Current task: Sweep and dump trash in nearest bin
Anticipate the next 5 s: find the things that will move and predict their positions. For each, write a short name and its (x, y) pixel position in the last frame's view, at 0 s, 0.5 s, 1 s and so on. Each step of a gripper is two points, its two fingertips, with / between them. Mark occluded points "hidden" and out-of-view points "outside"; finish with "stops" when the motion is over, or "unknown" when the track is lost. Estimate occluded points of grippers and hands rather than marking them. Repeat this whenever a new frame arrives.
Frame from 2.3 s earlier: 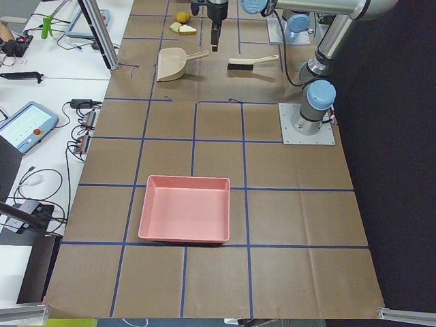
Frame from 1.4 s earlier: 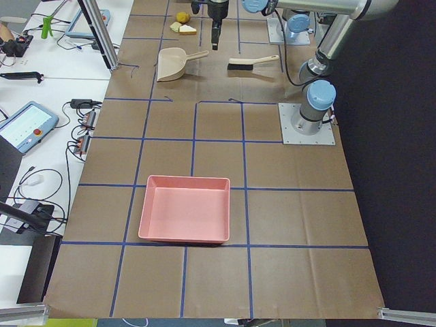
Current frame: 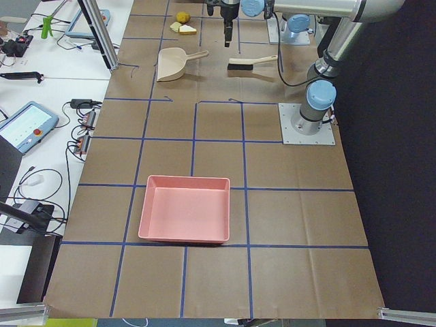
robot's left gripper: (228, 49)/(226, 38) (234, 52)/(232, 41) (243, 51)/(243, 40) (250, 56)/(248, 45) (254, 60)/(253, 49) (257, 65)/(255, 54) (261, 65)/(259, 54) (263, 67)/(260, 57) (264, 68)/(262, 58) (265, 66)/(264, 59) (265, 63)/(265, 59)

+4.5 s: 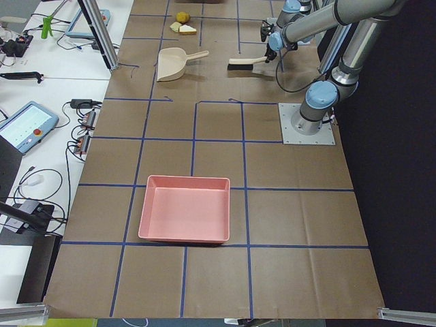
beige hand brush with black bristles: (249, 63) (245, 59) (241, 54) (237, 49) (221, 48) (206, 48) (194, 47) (194, 49) stops
robot's left gripper: (265, 66)/(264, 59) (265, 63)/(265, 59) (264, 58)/(264, 55) (256, 53)/(256, 50) (242, 48)/(241, 45) (227, 45)/(227, 42) (216, 45)/(215, 42) (214, 50)/(214, 46) (216, 49)/(217, 45) stops
robot's right gripper: outside outside outside outside outside outside outside outside (182, 22)/(184, 13) (185, 43)/(186, 33) (191, 51)/(192, 41)

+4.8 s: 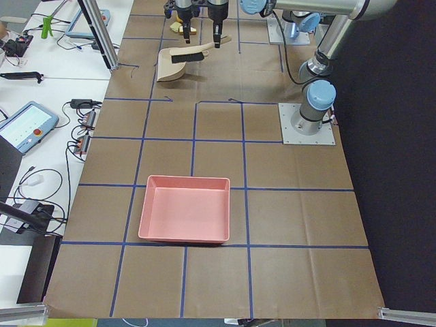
beige hand brush with black bristles: (196, 52) (196, 50) (196, 49) (196, 49) (196, 49) (196, 48) (196, 47) (197, 47) (197, 46) stops
beige dustpan: (176, 63) (176, 63) (176, 63) (176, 63) (176, 63) (175, 62) (174, 59) (172, 55) (171, 50) (170, 36) (173, 11)
robot's right gripper: (189, 47)/(189, 37) (194, 55)/(194, 45) (194, 61)/(195, 51) (196, 64)/(196, 54) (194, 65)/(194, 55) (194, 65)/(194, 57) (193, 66)/(194, 59) (193, 63)/(193, 59) (189, 48)/(189, 45) (188, 26)/(188, 23) (191, 3)/(191, 0)

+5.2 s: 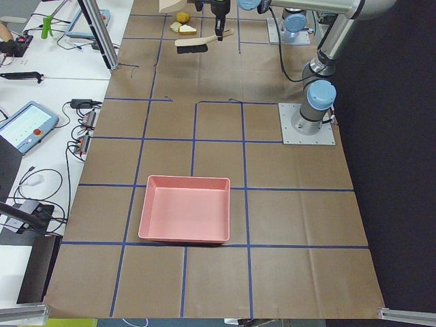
beige hand brush with black bristles: (200, 44) (200, 39) (199, 35) (190, 28) (180, 22) (175, 19) (178, 23) (182, 28) (185, 29) (187, 29) (189, 24)
beige dustpan: (174, 1) hidden hidden hidden hidden (188, 1) (187, 3) (186, 4) (186, 6) stops
robot's left gripper: (220, 42)/(221, 38) (223, 41)/(224, 37) (214, 34)/(216, 30) (198, 24)/(199, 21) (191, 23)/(192, 20) (190, 26)/(192, 23) (192, 31)/(193, 29) (197, 34)/(198, 32) (201, 35)/(202, 33) (203, 34)/(203, 32) (204, 31)/(205, 29)

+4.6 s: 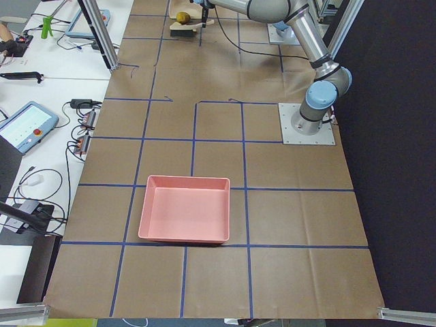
beige hand brush with black bristles: (187, 29) (189, 22) (191, 15) (193, 10) hidden hidden hidden hidden (191, 16) (194, 21) (196, 14)
round yellow-brown lump: (183, 17) (182, 14) (181, 11) (181, 9) stops
pale yellow sponge scrap: (176, 25) (176, 21) (176, 18) (177, 15) (180, 16) (182, 17) hidden hidden hidden (186, 15) (186, 13)
robot's left gripper: (203, 33)/(203, 31) (205, 29)/(205, 27) (207, 23)/(207, 20) (212, 13)/(211, 9) (217, 4)/outside (215, 1)/outside (213, 6)/(213, 2) (209, 17)/(209, 14) (206, 23)/(206, 20) (208, 26)/(208, 23) (211, 20)/(210, 17)

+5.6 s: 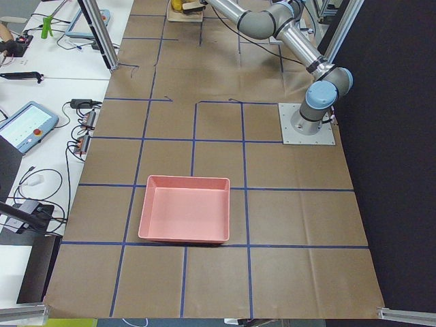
beige hand brush with black bristles: (199, 5) (194, 12) (195, 16) (200, 18) (205, 20) (216, 31) (230, 47) (241, 57) (246, 61) (249, 64) (249, 65)
robot's left gripper: (214, 9)/(214, 5) (209, 16)/(209, 13) (205, 15)/(205, 12) (200, 7)/(199, 4) (216, 13)/(216, 11) (237, 32)/(236, 30) (252, 53)/(251, 50) (263, 59)/(263, 57) (266, 63)/(266, 60) (268, 65)/(267, 62) (268, 66)/(267, 63)
robot's right gripper: (186, 0)/outside (186, 0)/(182, 0) (186, 1)/(181, 0) outside outside outside outside outside outside outside outside

